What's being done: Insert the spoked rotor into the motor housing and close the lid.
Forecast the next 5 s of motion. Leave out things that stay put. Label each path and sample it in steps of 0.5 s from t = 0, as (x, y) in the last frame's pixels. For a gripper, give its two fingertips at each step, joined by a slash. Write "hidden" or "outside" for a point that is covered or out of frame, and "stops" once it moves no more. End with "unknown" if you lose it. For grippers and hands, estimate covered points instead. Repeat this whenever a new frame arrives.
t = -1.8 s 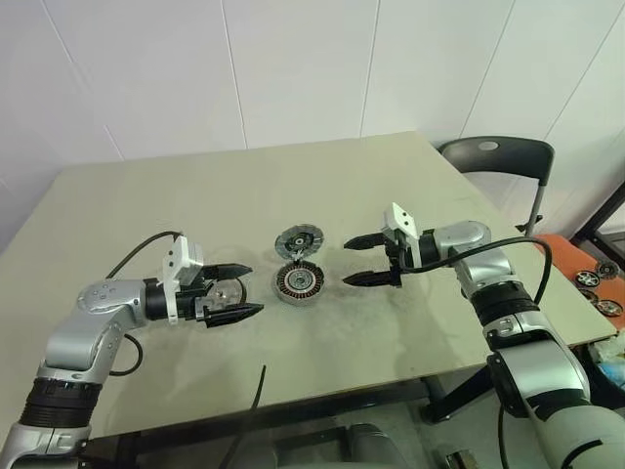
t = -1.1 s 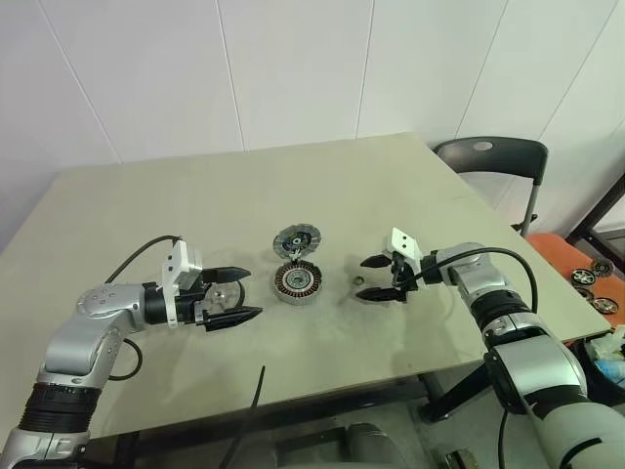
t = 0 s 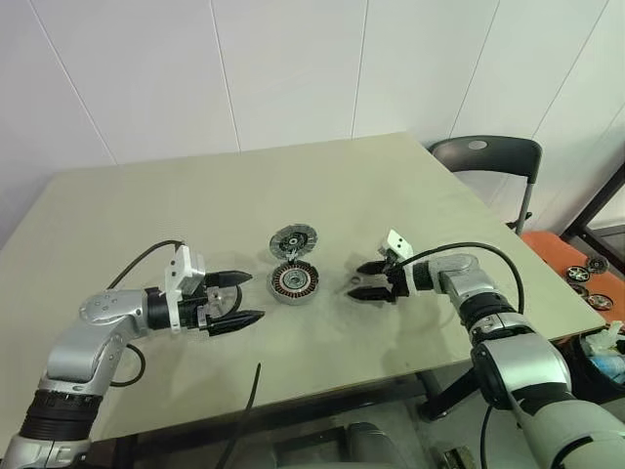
small metal bearing: (355, 280) (353, 280) (352, 280) (351, 281) (329, 269) (297, 263) (284, 275) (288, 278) stops
left gripper: (253, 277)/(266, 314) (253, 279)/(266, 315) (253, 279)/(267, 315) (252, 278)/(265, 315) (248, 283)/(260, 319) (244, 289)/(256, 324) stops
right gripper: (355, 270)/(347, 293) (353, 269)/(345, 295) (350, 273)/(344, 292) (347, 278)/(344, 288) (325, 265)/(323, 275) (294, 258)/(292, 268) (280, 270)/(278, 278) (283, 272)/(281, 281) stops

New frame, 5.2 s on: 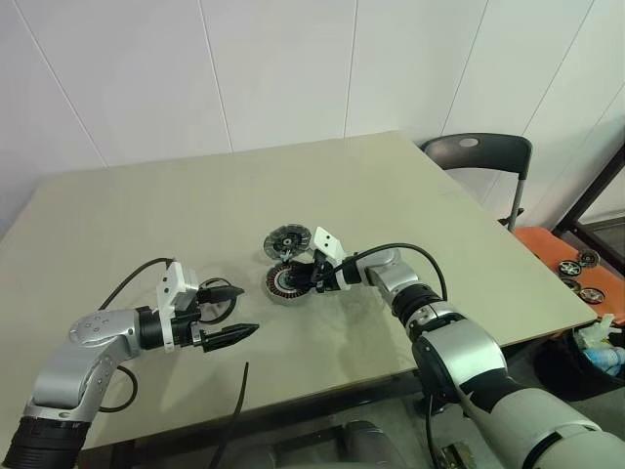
left gripper: (244, 291)/(260, 326) (245, 290)/(261, 325) (246, 288)/(261, 323) (246, 287)/(262, 322) (246, 287)/(262, 322) (246, 288)/(262, 323) (247, 286)/(263, 321) (248, 284)/(264, 319) (239, 297)/(254, 333) (207, 312)/(226, 346) (187, 302)/(209, 338)
right gripper: (287, 275)/(285, 283) (287, 265)/(283, 287) (284, 260)/(283, 271) (285, 267)/(284, 273) (286, 274)/(285, 280) (288, 277)/(287, 283) (286, 274)/(285, 280) (284, 272)/(283, 278) (279, 268)/(279, 273) (274, 269)/(273, 274) (272, 271)/(271, 277)

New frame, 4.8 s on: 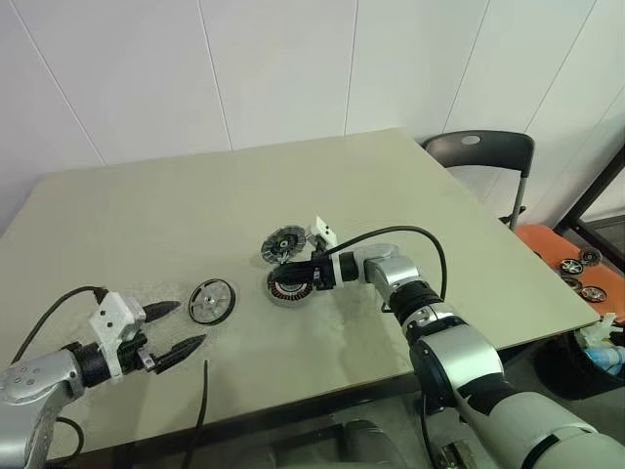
spoked rotor: (212, 302) (210, 303) (211, 302) (211, 302) (213, 300) (215, 299) (217, 296) (218, 287) (224, 282) (236, 287) (245, 285)
left gripper: (181, 303)/(206, 335) (195, 301)/(213, 343) (197, 295)/(214, 336) (201, 292)/(216, 331) (205, 291)/(215, 321) (209, 291)/(215, 312) (211, 290)/(215, 305) (212, 284)/(215, 293) (215, 275)/(218, 287) (227, 280)/(228, 293) (236, 278)/(238, 292)
right gripper: (272, 273)/(271, 278) (271, 270)/(271, 276) (276, 272)/(276, 277) (279, 273)/(279, 279) (280, 273)/(280, 279) (282, 273)/(282, 279) (283, 273)/(283, 279) (283, 273)/(283, 279) (282, 274)/(282, 280) (282, 274)/(282, 279) (311, 254)/(311, 260)

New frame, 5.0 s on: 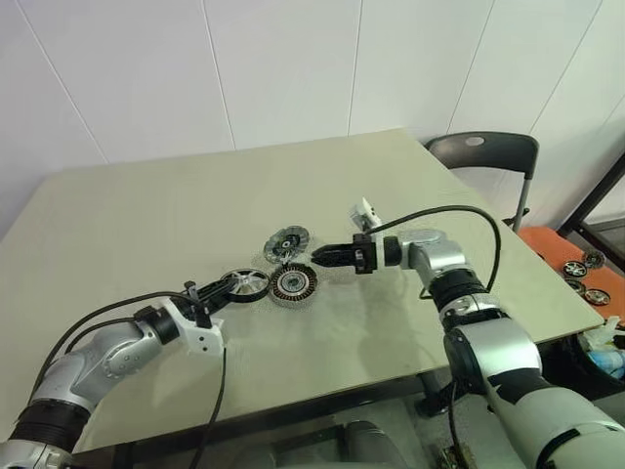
spoked rotor: (245, 285) (275, 277) (290, 276) (305, 275) (314, 277) (315, 278) (316, 278) (311, 279) (307, 280) (302, 280) (298, 280)
round motor housing: (294, 285) (300, 284) (305, 284) (310, 283) (315, 283) (315, 283) (316, 283) (311, 284) (307, 284) (302, 284) (298, 284)
round grey motor lid: (287, 244) (294, 243) (300, 243) (306, 243) (310, 243) (309, 244) (310, 244) (304, 244) (299, 244) (294, 245) (289, 245)
left gripper: (236, 278)/(238, 292) (269, 270)/(270, 282) (283, 269)/(285, 281) (298, 269)/(299, 281) (307, 271)/(307, 282) (308, 270)/(308, 283) (311, 258)/(310, 282) (287, 252)/(292, 275) (264, 245)/(275, 268) (250, 251)/(262, 275) (249, 277)/(255, 304)
right gripper: (311, 254)/(311, 260) (329, 266)/(328, 272) (336, 270)/(335, 277) (342, 275)/(342, 281) (343, 276)/(343, 282) (340, 276)/(340, 283) (339, 277)/(339, 283) (333, 274)/(333, 281) (327, 271)/(328, 279) (322, 268)/(323, 276) (319, 271)/(321, 279)

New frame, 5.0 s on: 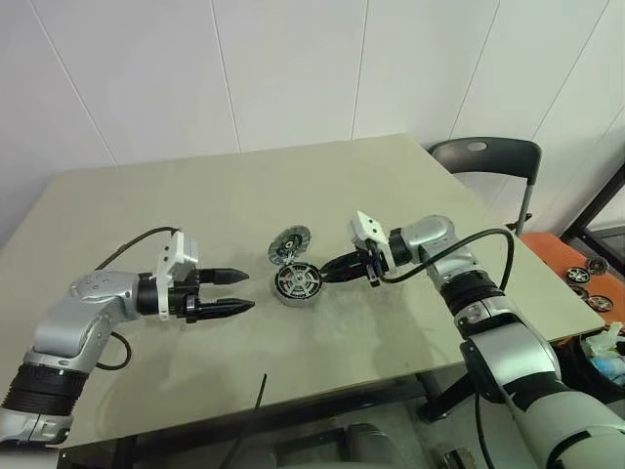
spoked rotor: (298, 280) (298, 280) (297, 280) (294, 280) (292, 280) (291, 283) (310, 285) (308, 290) (298, 290) (289, 291) (290, 293)
round motor housing: (298, 284) (298, 284) (297, 284) (294, 285) (292, 285) (291, 288) (310, 290) (308, 294) (298, 294) (289, 295) (290, 297)
round grey motor lid: (289, 245) (288, 245) (288, 245) (286, 244) (285, 244) (287, 246) (308, 248) (308, 252) (304, 251) (299, 252) (303, 257)
left gripper: (249, 277)/(255, 304) (262, 282)/(268, 312) (266, 292)/(273, 320) (267, 292)/(276, 320) (269, 292)/(279, 320) (271, 292)/(281, 319) (274, 289)/(285, 317) (279, 286)/(290, 315) (277, 291)/(288, 319) stops
right gripper: (319, 271)/(321, 279) (316, 269)/(321, 276) (312, 270)/(328, 287) (306, 272)/(324, 293) (299, 275)/(321, 298) (296, 276)/(319, 301) (311, 277)/(334, 301) (311, 280)/(325, 308) (297, 281)/(308, 308) (283, 285)/(291, 312) (293, 293)/(302, 318)

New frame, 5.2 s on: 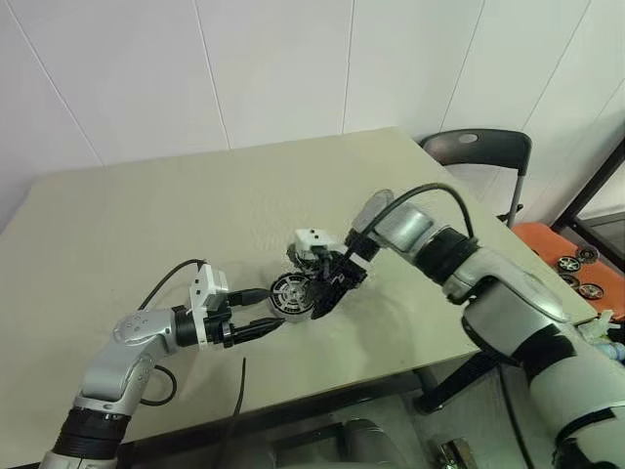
spoked rotor: (293, 293) (297, 293) (299, 293) (299, 293) (298, 293) (298, 292) (300, 290) (305, 287) (310, 285) (312, 285) (308, 288)
round motor housing: (293, 297) (297, 297) (299, 297) (299, 297) (298, 297) (297, 297) (298, 295) (303, 293) stops
left gripper: (272, 292)/(285, 320) (255, 285)/(266, 312) (250, 284)/(262, 311) (252, 289)/(264, 316) (254, 290)/(266, 316) (255, 289)/(267, 315) (257, 288)/(269, 314) (260, 289)/(272, 315) stops
right gripper: (304, 295)/(312, 319) (321, 288)/(329, 307) (323, 302)/(336, 320) (325, 298)/(340, 313) (311, 291)/(327, 308) (307, 288)/(330, 311) (304, 284)/(327, 310) (305, 282)/(324, 307) (306, 280)/(321, 305) (306, 280)/(318, 306) (302, 291)/(312, 318)

